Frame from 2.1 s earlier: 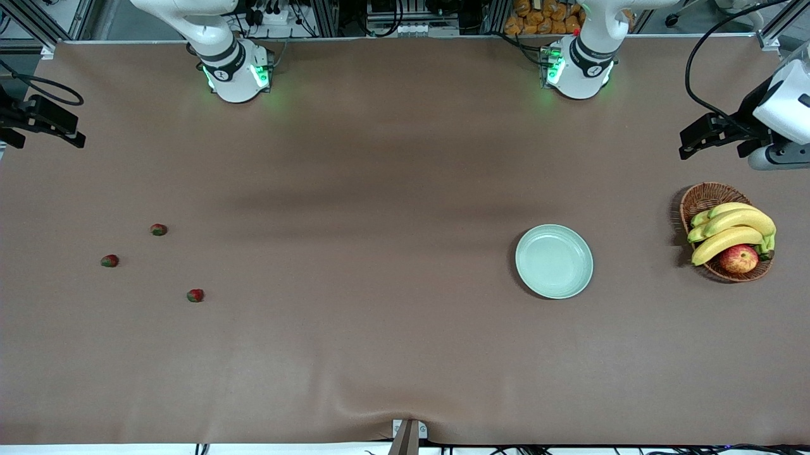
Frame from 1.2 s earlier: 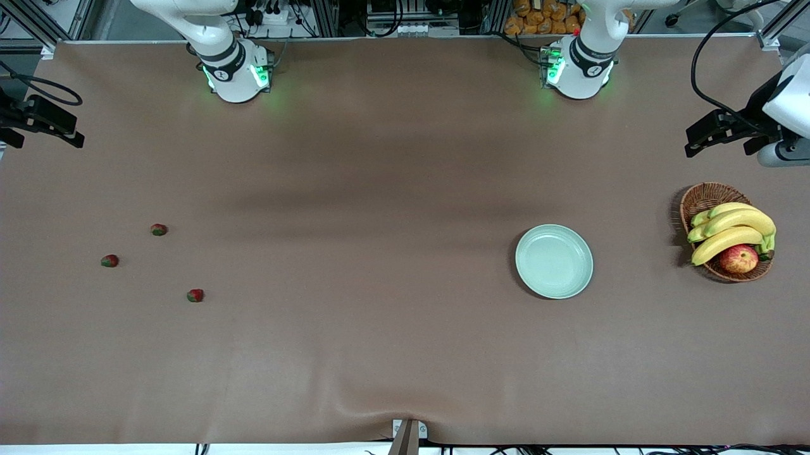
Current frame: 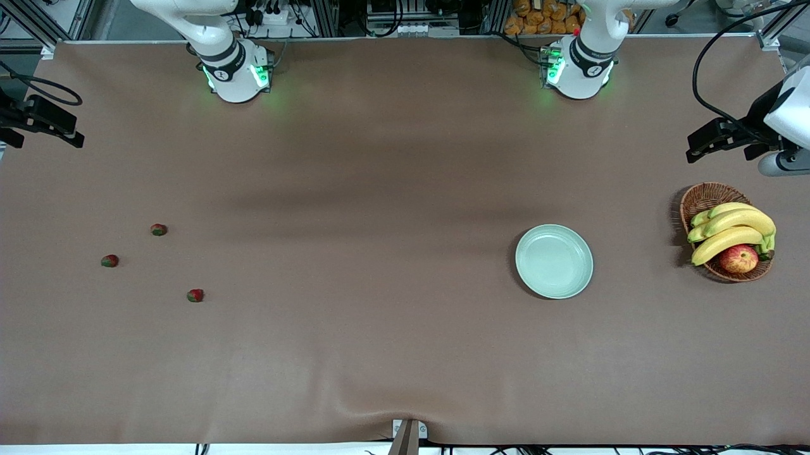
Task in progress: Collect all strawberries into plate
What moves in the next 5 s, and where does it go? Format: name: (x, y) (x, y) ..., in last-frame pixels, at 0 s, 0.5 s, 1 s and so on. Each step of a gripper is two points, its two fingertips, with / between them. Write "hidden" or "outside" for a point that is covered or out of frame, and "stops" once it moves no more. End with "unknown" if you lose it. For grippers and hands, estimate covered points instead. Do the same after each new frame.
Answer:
robot's left gripper: (692, 157)/(747, 153) (692, 157)/(747, 153) (692, 157)/(747, 153) (690, 157)/(745, 153) (689, 158)/(744, 154) (687, 160)/(741, 156) (679, 176)/(732, 173) (663, 184)/(713, 182) stops
robot's right gripper: (25, 143)/(80, 142) (29, 148)/(83, 147) (26, 151)/(81, 151) (48, 188)/(99, 188) (88, 259)/(131, 260) (139, 285)/(177, 284) (169, 300)/(203, 299) (170, 300)/(202, 301) (174, 295)/(206, 296) (187, 290)/(200, 291) (185, 300)/(196, 298)

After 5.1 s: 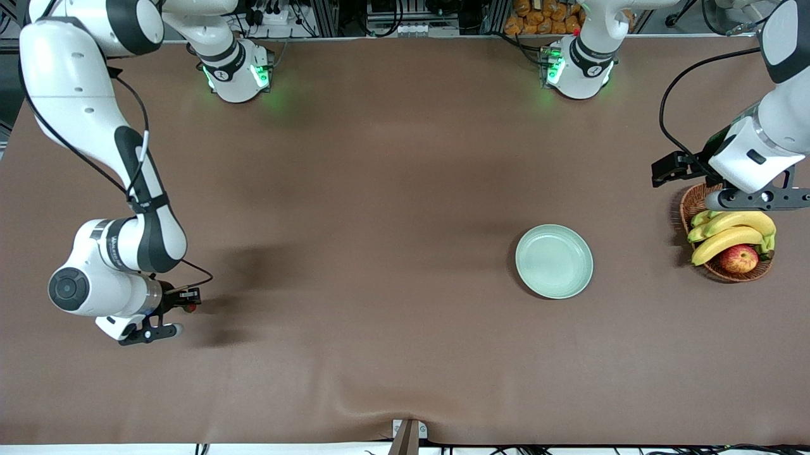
robot's left gripper: (657, 181)/(707, 180) (656, 181)/(706, 179) (653, 180)/(703, 179) (654, 180)/(703, 178) (648, 179)/(697, 178) (539, 217)/(580, 204) (443, 246)/(476, 230) (423, 251)/(451, 238) (429, 249)/(449, 241) (445, 255)/(455, 250) (538, 265)/(549, 260)
robot's right gripper: (186, 302)/(197, 300) (274, 295)/(284, 288) (388, 262)/(397, 254) (430, 241)/(438, 234) (431, 248)/(442, 240) (389, 264)/(420, 246) (280, 289)/(319, 279) (202, 266)/(240, 266) (139, 245)/(174, 248) (133, 233)/(166, 235) (138, 233)/(170, 232)

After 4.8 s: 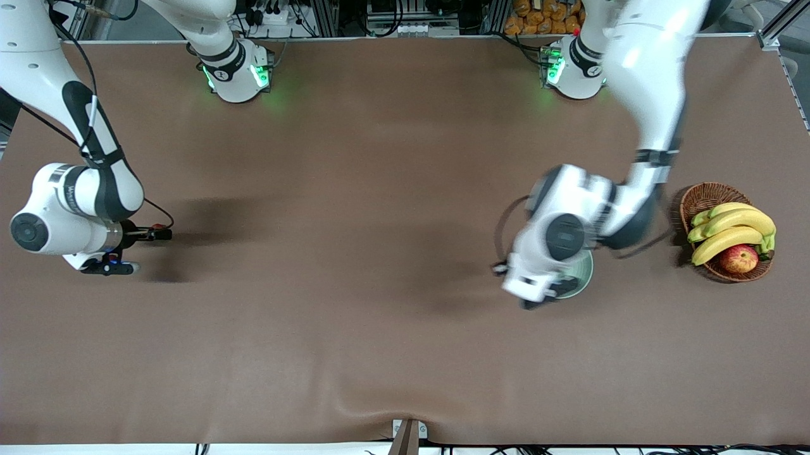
red strawberry: (158, 230) hidden hidden hidden hidden hidden hidden hidden hidden (440, 252) (440, 252)
robot's left gripper: (510, 263)/(521, 259) (551, 257)/(562, 253) (553, 267)/(582, 256) (580, 262)/(622, 248) (632, 232)/(681, 225) (640, 215)/(691, 211) (640, 209)/(692, 205) (632, 207)/(682, 204) (602, 209)/(650, 209) (527, 224)/(571, 219) (434, 237)/(469, 226)
robot's right gripper: (136, 233)/(167, 234) (143, 230)/(174, 228) (145, 228)/(167, 226) (152, 233)/(163, 232) (177, 265)/(189, 261) (285, 276)/(295, 269) (379, 261)/(389, 255) (421, 242)/(431, 236) (411, 252)/(435, 240) (311, 277)/(349, 270) (194, 298)/(233, 296)

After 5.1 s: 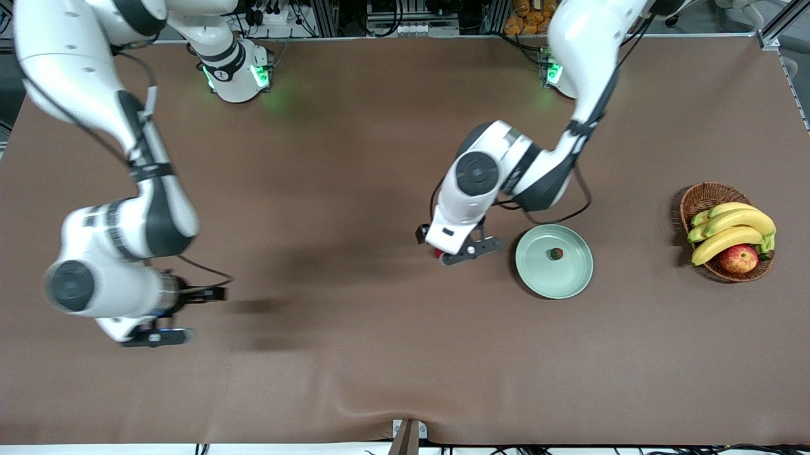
red strawberry: (440, 252) hidden hidden hidden hidden (542, 268) hidden hidden (542, 268) stops
robot's left gripper: (430, 239)/(464, 227) (428, 249)/(456, 238) (437, 249)/(449, 244) (467, 268)/(477, 262) (537, 259)/(548, 254) (549, 268)/(570, 258) (521, 272)/(556, 259) (493, 267)/(529, 254) (508, 261)/(546, 246) (504, 255)/(542, 241) (467, 243)/(504, 230)
robot's right gripper: (180, 298)/(218, 296) (101, 283)/(138, 282) (82, 262)/(115, 263) (94, 261)/(125, 261) (93, 260)/(122, 259) (106, 258)/(116, 257) (135, 280)/(146, 276) (244, 287)/(254, 279) (357, 265)/(366, 257) (400, 242)/(410, 237) (389, 257)/(416, 244)

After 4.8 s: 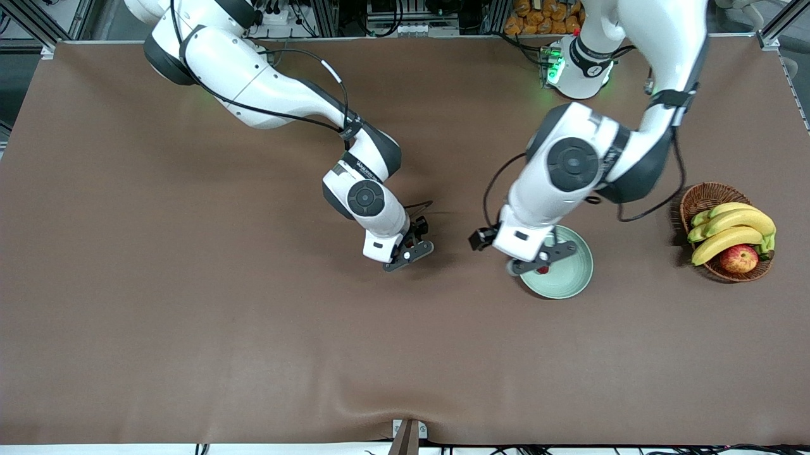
red strawberry: hidden (408, 246) hidden hidden hidden hidden hidden hidden hidden (525, 258) (525, 258)
robot's left gripper: (483, 246)/(520, 232) (448, 246)/(483, 231) (412, 254)/(441, 239) (403, 257)/(423, 247) (400, 253)/(418, 244) (406, 248)/(416, 243) (464, 250)/(474, 245) (526, 250)/(537, 244) (531, 252)/(551, 241) (561, 255)/(600, 236) (634, 222)/(682, 209)
robot's right gripper: (401, 247)/(417, 238) (351, 272)/(384, 260) (241, 284)/(282, 274) (137, 259)/(182, 249) (65, 199)/(114, 192) (42, 160)/(92, 159) (32, 160)/(84, 160) (26, 164)/(77, 165) (25, 165)/(76, 166) (20, 164)/(72, 165) (18, 164)/(70, 165)

